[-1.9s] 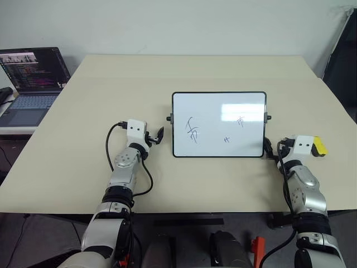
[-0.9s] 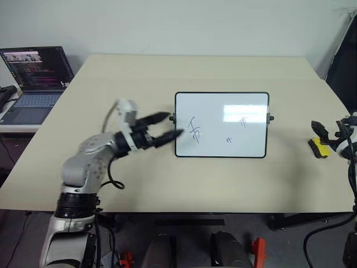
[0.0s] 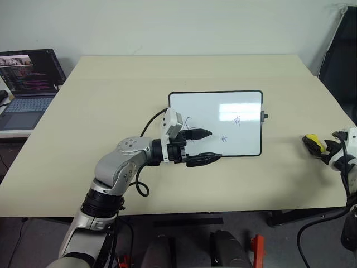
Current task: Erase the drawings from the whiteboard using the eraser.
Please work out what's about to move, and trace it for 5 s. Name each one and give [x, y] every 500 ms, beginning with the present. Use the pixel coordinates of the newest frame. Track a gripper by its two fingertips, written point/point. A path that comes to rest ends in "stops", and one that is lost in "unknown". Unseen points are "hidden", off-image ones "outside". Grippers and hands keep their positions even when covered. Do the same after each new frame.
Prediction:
yellow and black eraser: [314, 144] [319, 116] [329, 56] [233, 79] [189, 110] [188, 121] [192, 114] [191, 139] [192, 147] [192, 150] [198, 119]
left gripper: [212, 133]/[222, 156] [203, 130]/[214, 152] [184, 125]/[197, 144] [150, 135]/[164, 152] [145, 140]/[160, 158] [146, 140]/[161, 158] [149, 137]/[164, 155] [152, 136]/[166, 155] stops
right gripper: [303, 138]/[320, 138] [309, 109]/[321, 111] [321, 48]/[332, 49] [226, 82]/[237, 74] [185, 114]/[191, 104] [185, 126]/[188, 115] [190, 119]/[193, 108] [189, 143]/[191, 133] [189, 151]/[190, 141] [189, 154]/[191, 144] [195, 124]/[198, 114]

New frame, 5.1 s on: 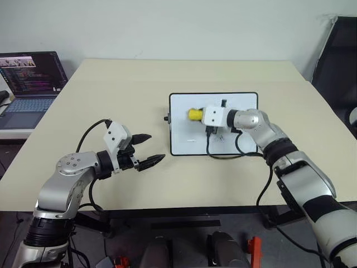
yellow and black eraser: [199, 115] [193, 138] [207, 128] [278, 118] [297, 127] [293, 124] [274, 113] [250, 111] [244, 123] [240, 120] [233, 123]
left gripper: [152, 136]/[166, 155] [152, 135]/[166, 154] [155, 130]/[168, 150] [156, 122]/[168, 144] [150, 122]/[162, 144] [148, 123]/[159, 145] [154, 124]/[165, 147] [163, 127]/[173, 148] [164, 125]/[174, 147] stops
right gripper: [196, 119]/[199, 109] [191, 143]/[192, 133] [203, 132]/[208, 122] [270, 124]/[281, 112] [290, 134]/[300, 122] [286, 131]/[296, 119] [267, 118]/[278, 108] [244, 114]/[254, 107] [239, 127]/[248, 119] [236, 123]/[245, 116] [229, 127]/[237, 119]

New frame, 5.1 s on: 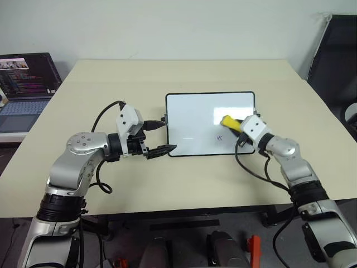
yellow and black eraser: [231, 124] [256, 114] [271, 113] [296, 124] [295, 118] [255, 113] [247, 118] [239, 122] [257, 131] [289, 138] [322, 145]
left gripper: [166, 123]/[177, 146] [170, 122]/[181, 145] [171, 119]/[182, 142] [160, 115]/[169, 138] [159, 118]/[168, 142] [165, 124]/[172, 147] [171, 130]/[178, 153] [177, 136]/[184, 160] [190, 139]/[197, 163] [211, 141]/[217, 168] [231, 144]/[237, 172]
right gripper: [228, 127]/[235, 119] [252, 117]/[261, 109] [264, 118]/[276, 109] [288, 130]/[299, 119] [288, 124]/[299, 113] [249, 119]/[260, 109] [242, 122]/[251, 113] [235, 126]/[242, 117] [252, 134]/[260, 126] [283, 139]/[293, 133] [313, 143]/[326, 140]

